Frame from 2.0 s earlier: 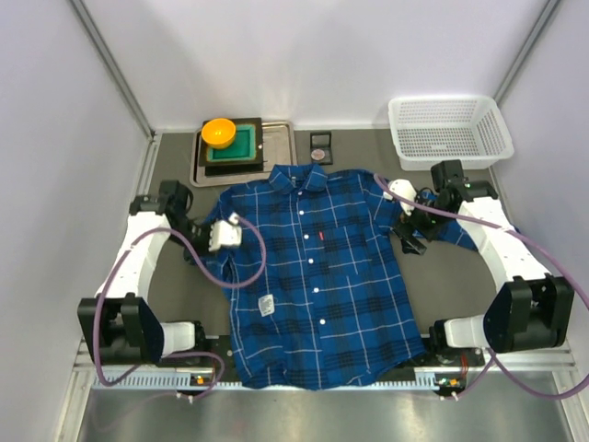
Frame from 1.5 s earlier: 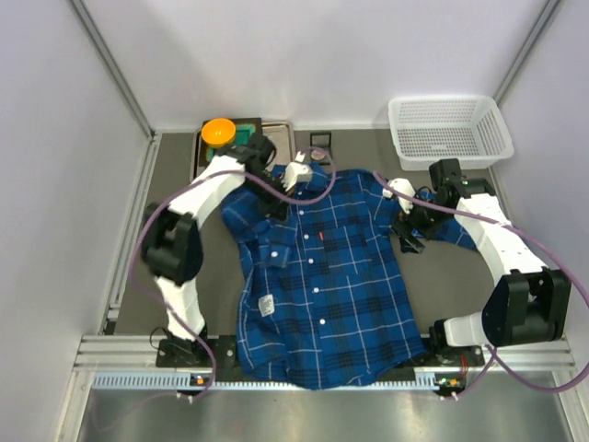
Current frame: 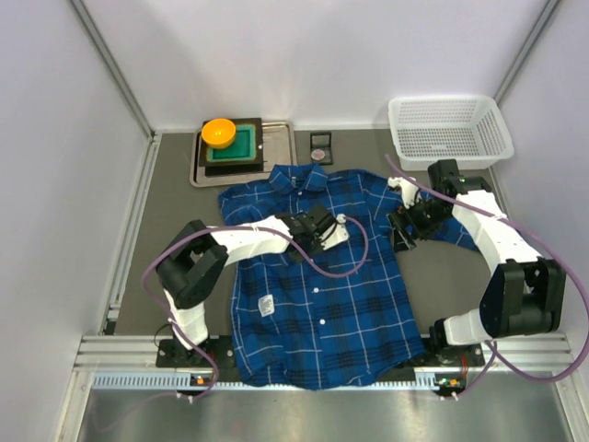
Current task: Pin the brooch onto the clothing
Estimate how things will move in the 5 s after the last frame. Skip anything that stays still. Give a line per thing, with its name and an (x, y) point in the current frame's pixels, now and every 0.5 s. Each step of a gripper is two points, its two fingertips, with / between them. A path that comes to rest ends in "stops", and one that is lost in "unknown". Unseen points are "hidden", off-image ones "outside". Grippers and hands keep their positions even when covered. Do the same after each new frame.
blue plaid shirt: (323, 271) (318, 270) (313, 269) (308, 269) (307, 270) (307, 271) (307, 272) (307, 272) (307, 272) (307, 272) (306, 267)
robot's left gripper: (297, 253)/(297, 253) (258, 219)/(258, 219) (111, 199)/(111, 199) (81, 237)/(81, 237) (77, 265)/(77, 265) (66, 274)/(82, 285) (104, 212)/(131, 230) (204, 176)/(218, 187) (225, 185)/(235, 193) (233, 188)/(236, 191) (233, 183)/(233, 183)
robot's right gripper: (395, 251)/(412, 239) (395, 250)/(412, 239) (394, 249)/(410, 237) (395, 249)/(411, 237) (396, 249)/(412, 236) (396, 246)/(413, 232) (390, 214)/(406, 199) (364, 179)/(375, 164) (359, 182)/(369, 168) (357, 178)/(360, 173) (360, 171)/(360, 171)

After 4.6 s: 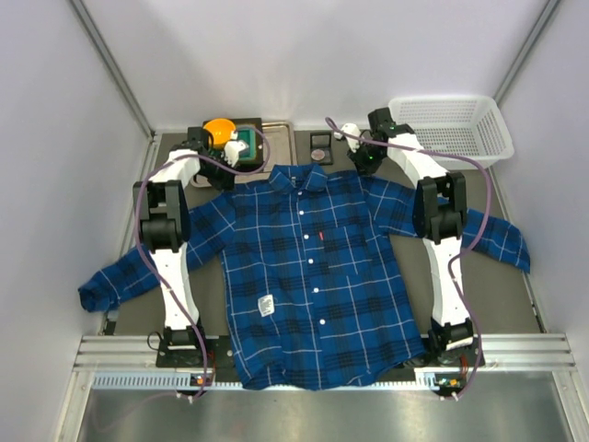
blue plaid shirt: (307, 272) (305, 265) (303, 260) stops
robot's left gripper: (234, 189)/(234, 189) (232, 179)/(232, 179) (227, 172)/(227, 172) (213, 174)/(226, 190) (255, 302)/(252, 313) (255, 326)/(253, 330) (254, 325)/(239, 345) (267, 222)/(274, 257) (239, 162)/(266, 172) (247, 153)/(268, 155) (250, 166)/(267, 168)
robot's right gripper: (358, 176)/(358, 175) (360, 169)/(360, 169) (356, 165)/(356, 165) (361, 184)/(376, 165) (380, 266)/(388, 252) (385, 277)/(391, 268) (390, 294)/(395, 285) (388, 259)/(398, 238) (367, 171)/(394, 148) (329, 139)/(342, 138) (324, 147)/(329, 149)

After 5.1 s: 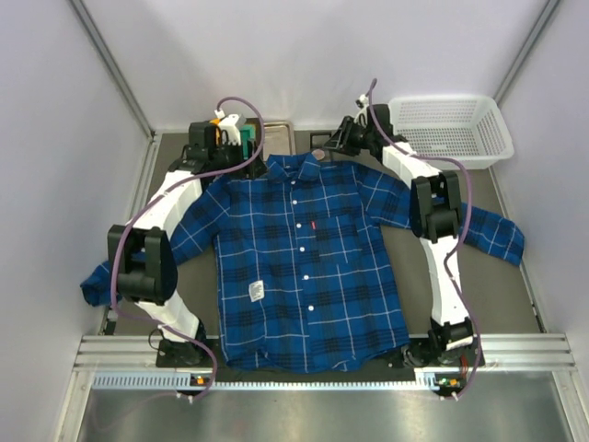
round brooch: (318, 155) (318, 155) (318, 155) (318, 155) (317, 156) (316, 157) (315, 157) (316, 155) (319, 151) (318, 150) (311, 167)
robot's left gripper: (250, 168)/(267, 170) (248, 172)/(265, 173) (244, 174)/(262, 174) (243, 175)/(261, 175) (241, 175)/(258, 175) (237, 175)/(254, 174) (236, 176)/(254, 175) (236, 177)/(254, 176) (234, 169)/(254, 169) (229, 162)/(247, 162) (248, 178)/(258, 171)
robot's right gripper: (324, 147)/(328, 149) (324, 149)/(328, 152) (318, 153)/(321, 155) (318, 152)/(324, 156) (318, 156)/(322, 158) (318, 157)/(320, 159) (318, 159)/(318, 159) (319, 158)/(319, 158) (329, 140)/(329, 140) (330, 134)/(330, 134) (316, 169)/(316, 169)

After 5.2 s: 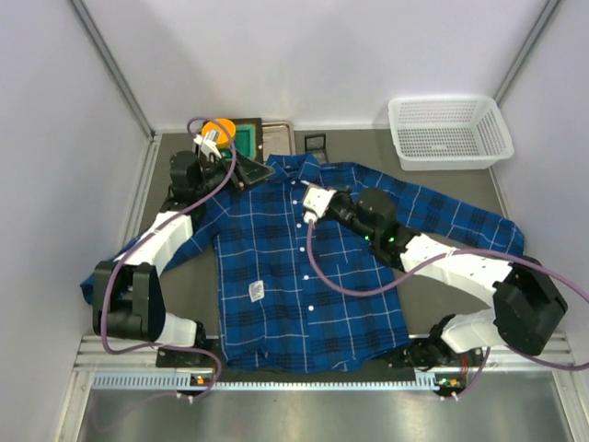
round brooch: (306, 183) (300, 182) (298, 180) (296, 182) (295, 181) (294, 183) (297, 201) (304, 221) (306, 227) (308, 219) (310, 209)
robot's left gripper: (264, 178)/(273, 170) (280, 175)/(285, 167) (285, 178)/(290, 172) (287, 179)/(290, 174) (289, 179)/(291, 176) (290, 178)/(290, 178) (291, 196)/(291, 196) (305, 215)/(305, 215) (306, 221)/(306, 221) (302, 209)/(305, 220) (285, 203)/(288, 209)
robot's right gripper: (310, 184)/(310, 184) (301, 187)/(301, 187) (298, 185)/(298, 185) (296, 187)/(296, 187) (293, 186)/(293, 186) (291, 194)/(296, 182) (323, 183)/(336, 151) (312, 227)/(314, 217) (311, 226)/(312, 222) (310, 219)/(310, 219) (314, 208)/(314, 208)

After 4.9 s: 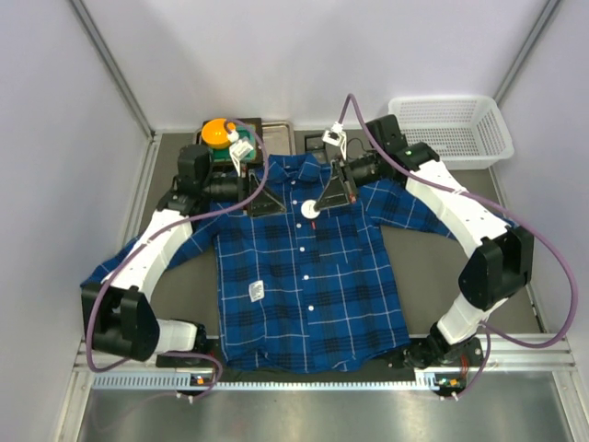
round brooch: (310, 209) (306, 211) (306, 212) (306, 209) (306, 206) (306, 205) (306, 204) (307, 209) (306, 213) (305, 216) (306, 198)
robot's left gripper: (283, 201)/(286, 208) (295, 203)/(297, 208) (301, 209)/(301, 209) (301, 207)/(301, 207) (302, 204)/(302, 204) (301, 203)/(301, 203) (301, 202)/(301, 202) (302, 205)/(302, 205) (301, 212)/(301, 212) (301, 214)/(301, 214) (289, 195)/(291, 199)

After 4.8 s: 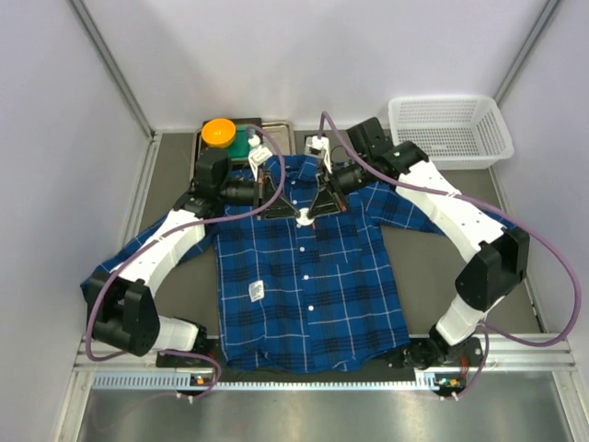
round brooch: (305, 216) (308, 159) (303, 151) (300, 146) (299, 146) (300, 151) (301, 163) (303, 174) (304, 176) stops
robot's left gripper: (300, 212)/(300, 213) (270, 171)/(275, 176) (292, 164)/(296, 168) (298, 156)/(299, 158) (297, 152)/(300, 156) (300, 156)/(300, 156) (301, 171)/(301, 171) (301, 182)/(301, 182) (302, 183)/(302, 183) stops
robot's right gripper: (307, 216)/(307, 216) (310, 160)/(310, 160) (304, 143)/(304, 143) (302, 148)/(302, 148) (301, 149)/(301, 149) (302, 153)/(303, 153) (313, 173)/(321, 161) (301, 193)/(308, 171) (306, 184)/(309, 171) stops

